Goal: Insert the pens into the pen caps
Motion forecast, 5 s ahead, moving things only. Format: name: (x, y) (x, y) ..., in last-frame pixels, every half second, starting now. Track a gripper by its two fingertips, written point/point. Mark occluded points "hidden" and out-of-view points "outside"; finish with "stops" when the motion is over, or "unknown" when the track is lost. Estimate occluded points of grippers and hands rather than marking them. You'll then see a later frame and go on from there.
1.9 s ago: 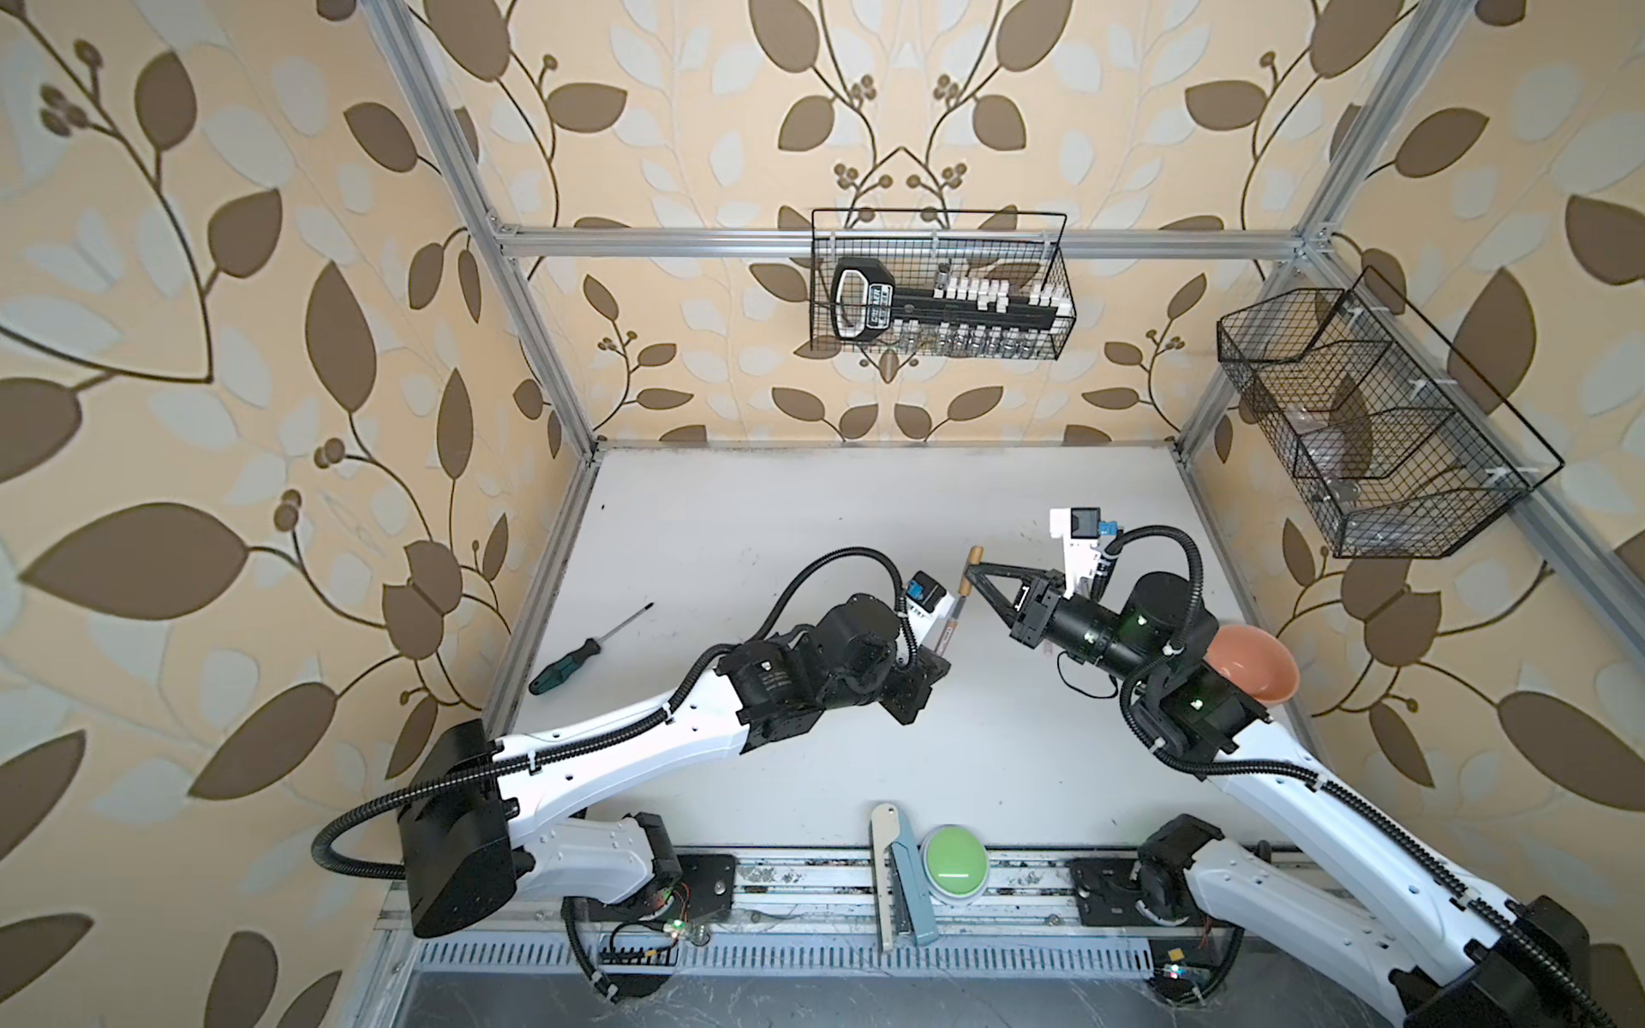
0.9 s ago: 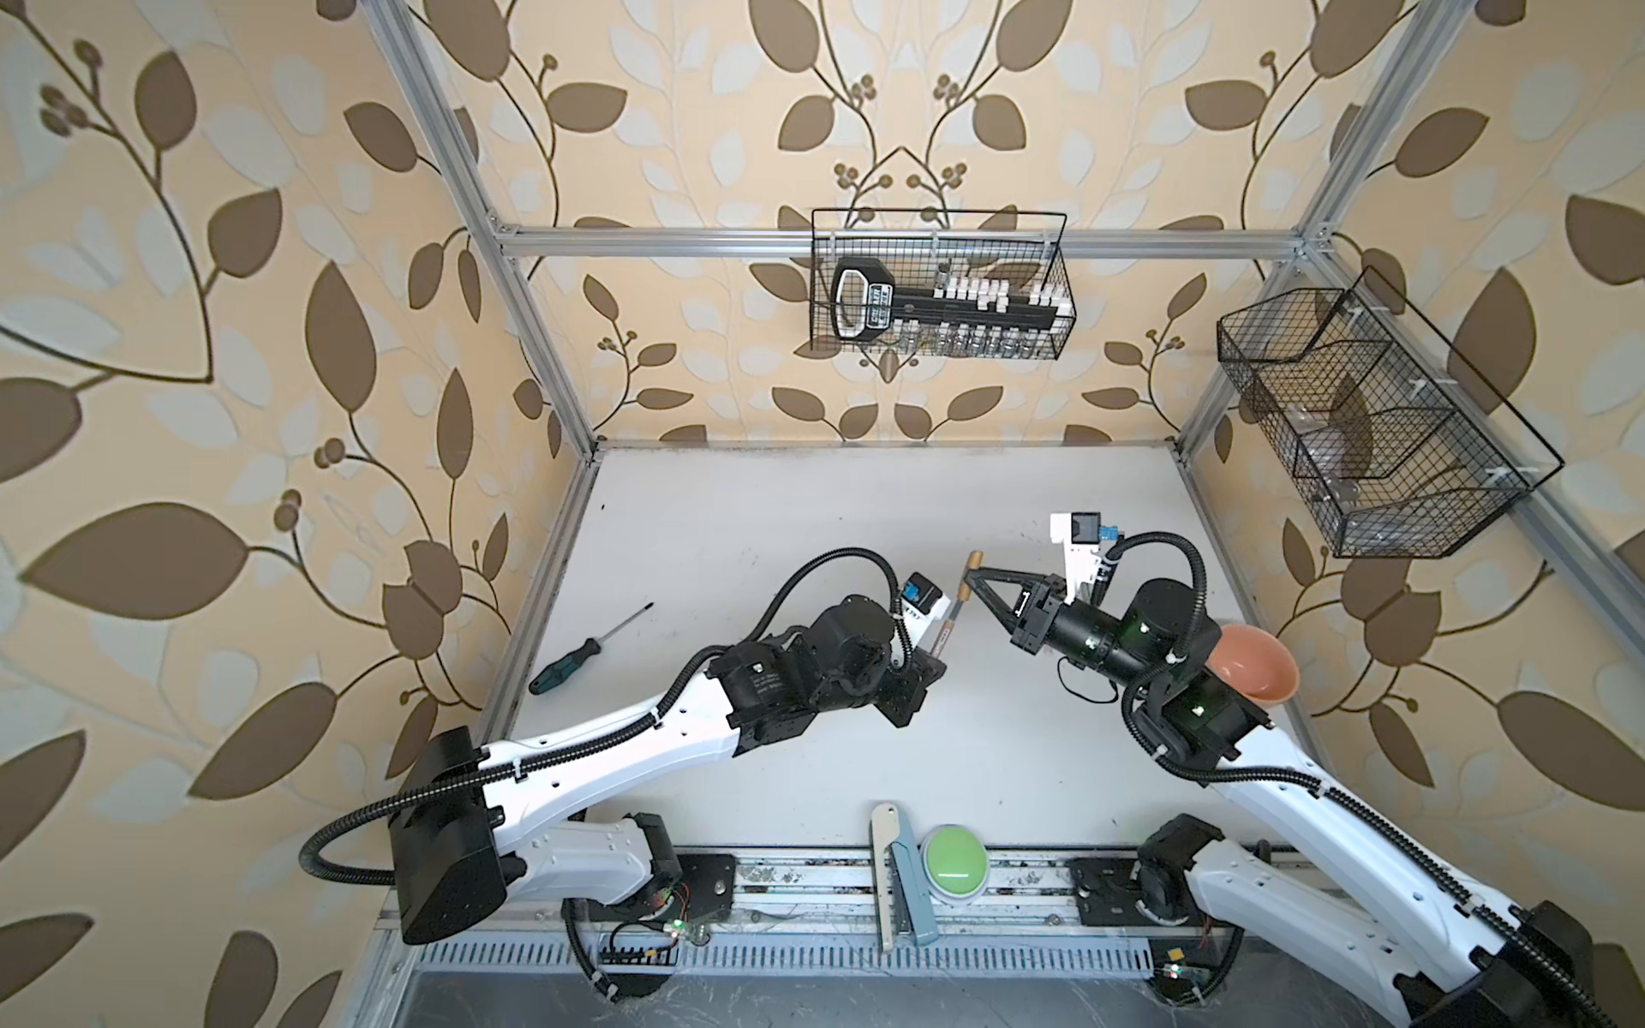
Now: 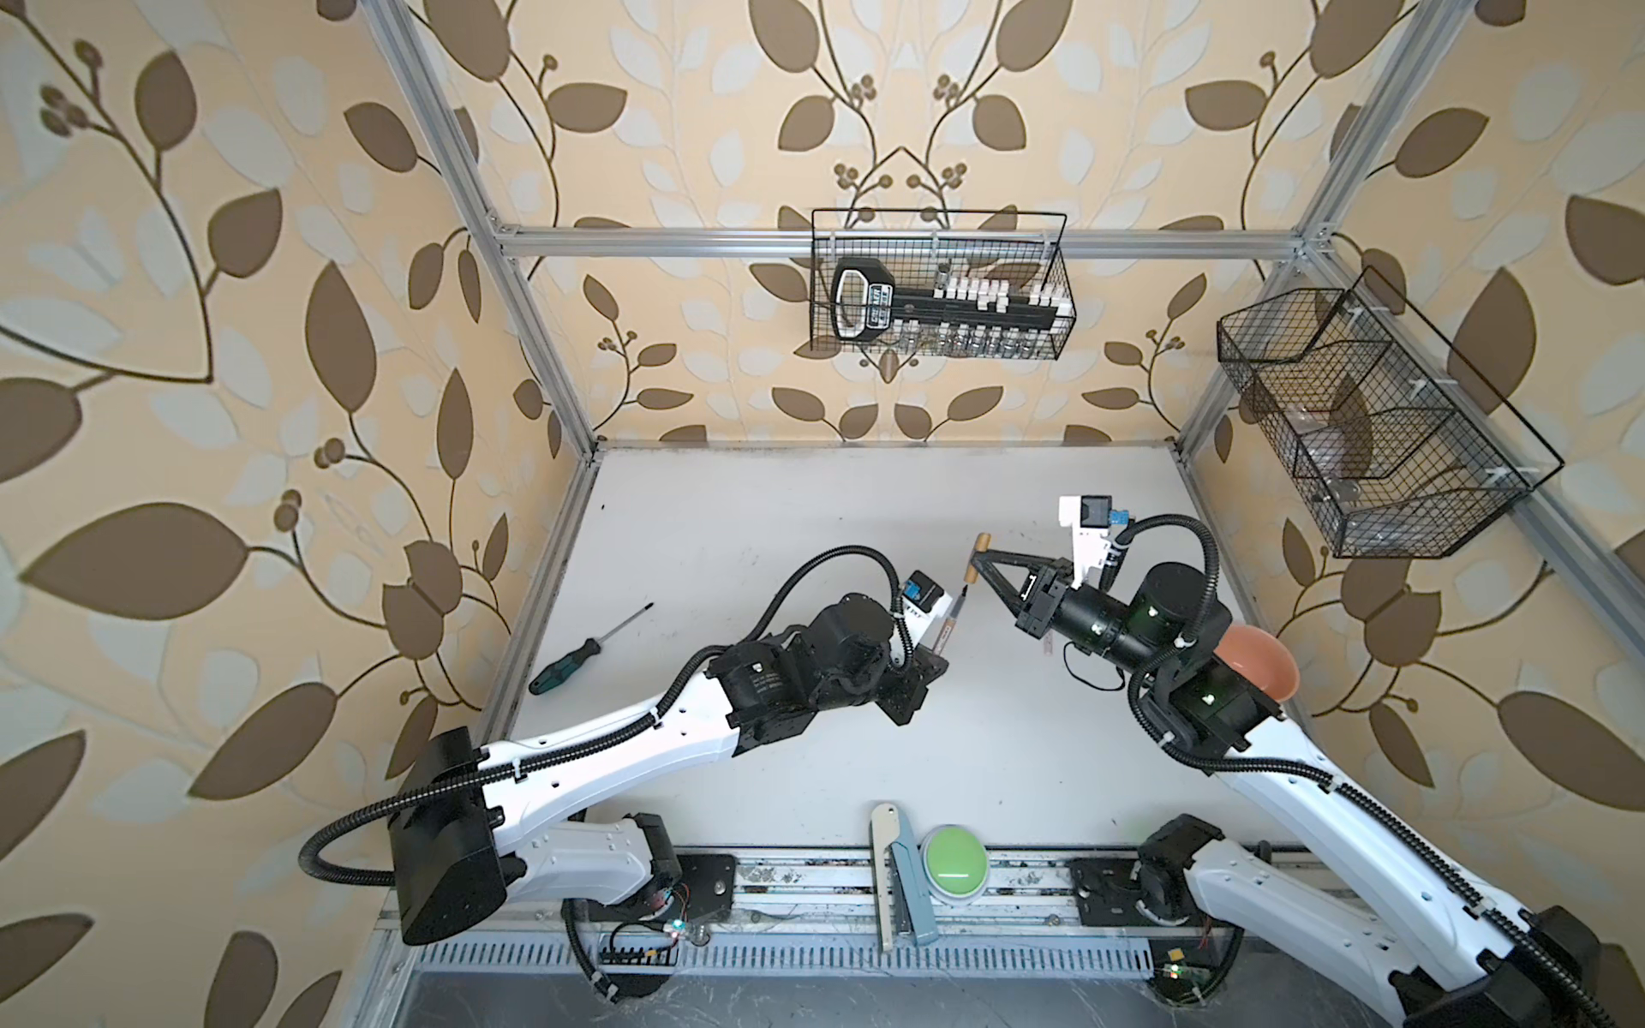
tan pen cap: (977, 558) (974, 567) (972, 577) (967, 585) (963, 588) stops
robot's left gripper: (938, 661)/(944, 666) (938, 662)/(943, 667) (936, 664)/(941, 669) (935, 659)/(941, 665) (934, 656)/(940, 661) (939, 656)/(945, 661) (940, 658)/(946, 663) (941, 656)/(947, 662) (941, 633)/(947, 638) (934, 626)/(940, 632) (924, 624)/(929, 629)
robot's right gripper: (976, 557)/(978, 556) (973, 565)/(974, 565) (970, 575)/(971, 575) (968, 583)/(969, 582) (961, 601)/(969, 598) (974, 575)/(986, 571) (965, 571)/(975, 567) (964, 576)/(967, 574) (971, 563)/(974, 563) (970, 567)/(973, 566) (962, 572)/(965, 572)

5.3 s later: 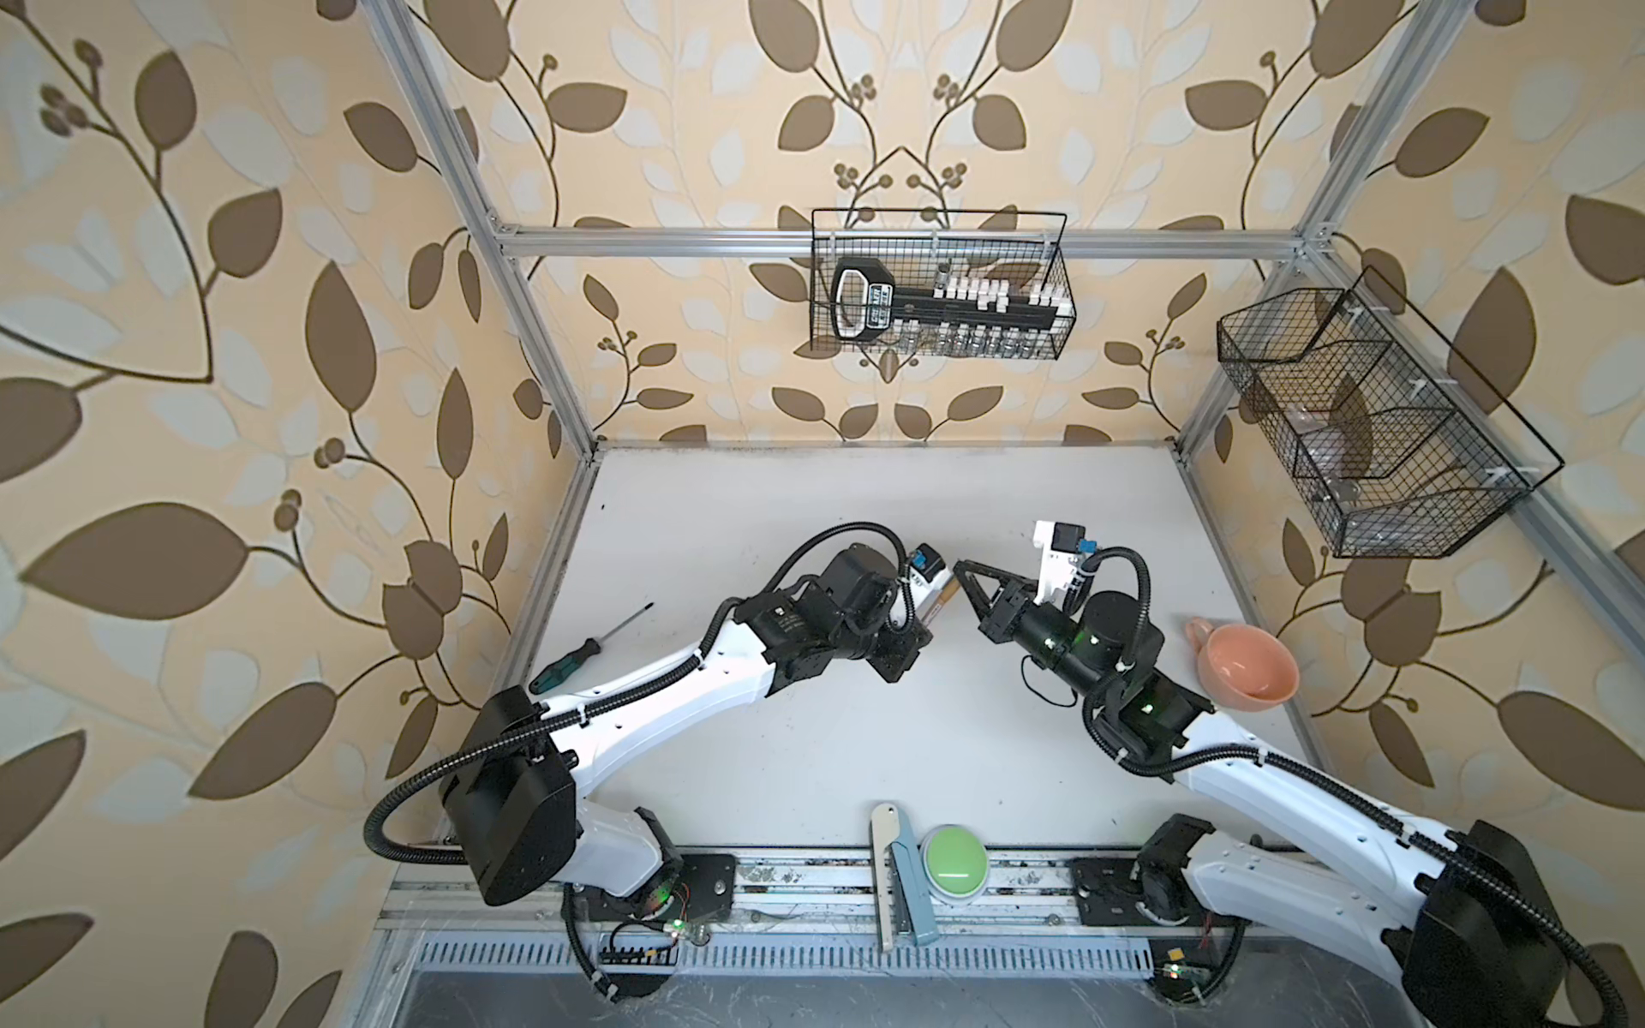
tan pen: (923, 614) (943, 588) (961, 560) (968, 587) (965, 586) (962, 587) (965, 586) (981, 596) (992, 620) stops
tan pen cap: (949, 589) (959, 559) (969, 527) (978, 559) (975, 558) (972, 559) (975, 555) (987, 562) (991, 590) (994, 596) (978, 595)
robot's left gripper: (920, 624)/(926, 629) (953, 613)/(958, 617) (967, 599)/(972, 602) (967, 622)/(972, 626) (969, 624)/(974, 628) (957, 619)/(962, 623) (952, 622)/(958, 625) (859, 596)/(923, 622) (729, 607)/(801, 612) (692, 612)/(764, 606) (651, 610)/(721, 596)
robot's right gripper: (955, 572)/(958, 572) (980, 559)/(988, 558) (978, 565)/(996, 560) (979, 549)/(997, 546) (970, 551)/(981, 550) (964, 558)/(967, 557) (959, 561)/(962, 561) (982, 536)/(985, 537) (983, 587)/(987, 587) (990, 589)/(1000, 591) (1003, 553)/(1033, 557)

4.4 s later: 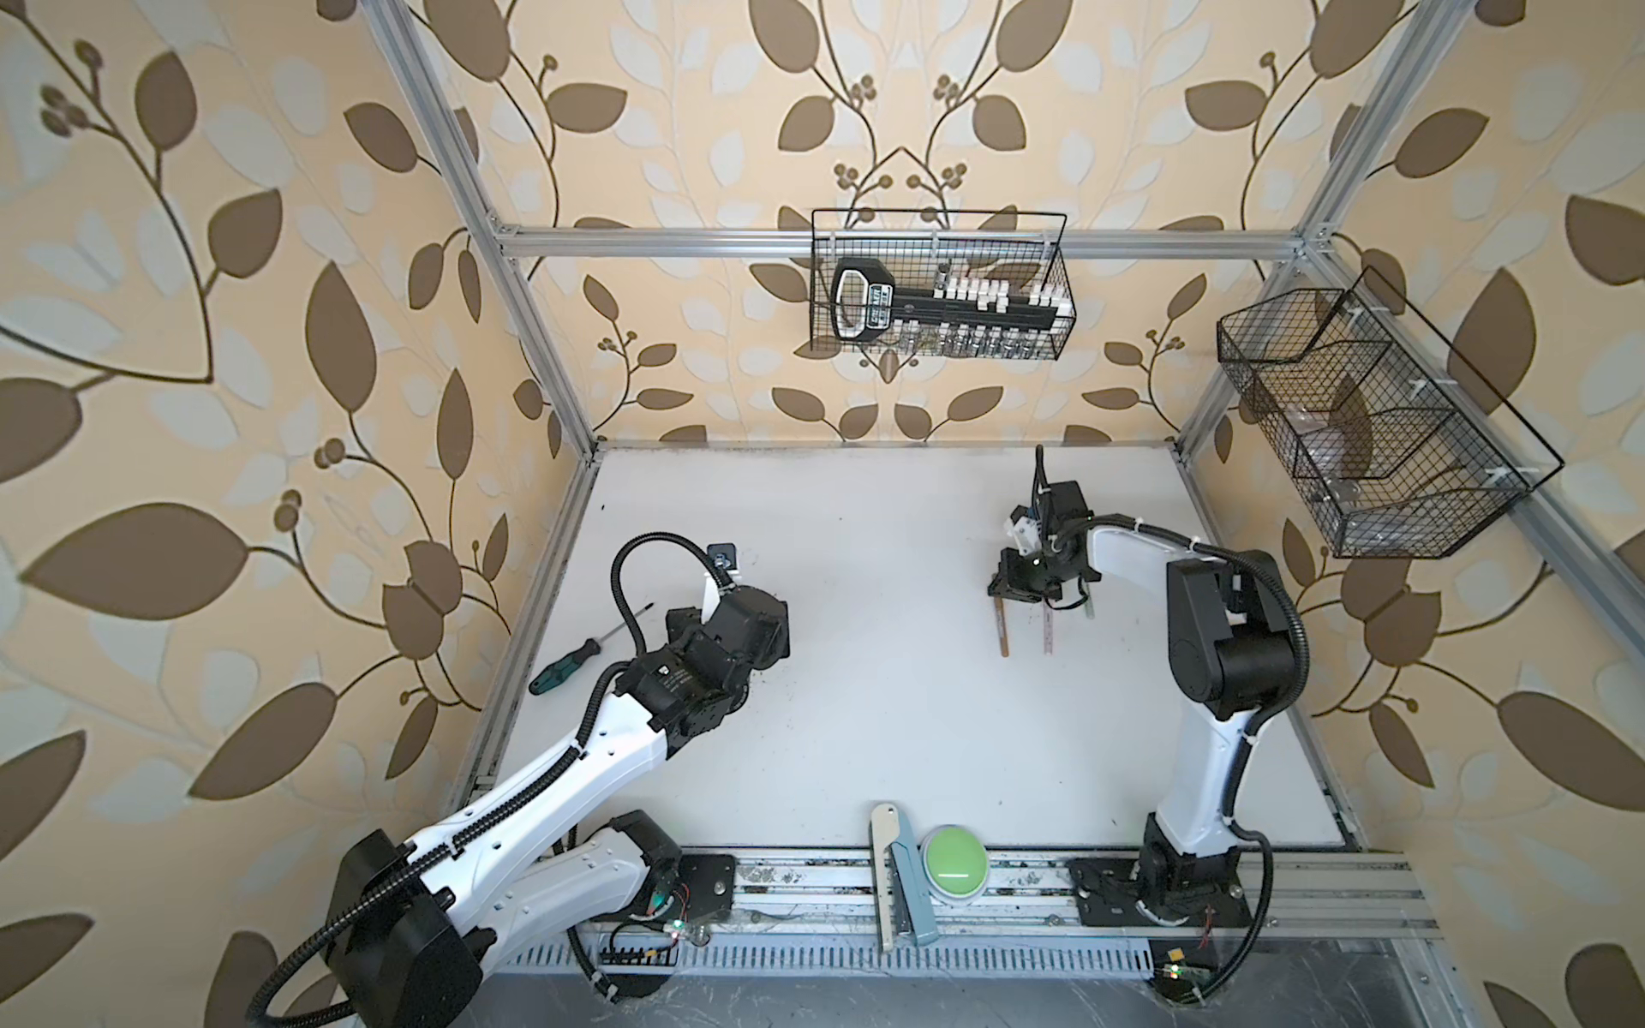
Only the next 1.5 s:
robot's left gripper: (696, 612)/(768, 607) (663, 610)/(734, 598) (605, 629)/(670, 605) (625, 619)/(687, 601)
robot's right gripper: (991, 590)/(997, 591) (990, 565)/(1018, 570) (1084, 602)/(1127, 607) (1069, 610)/(1135, 612)

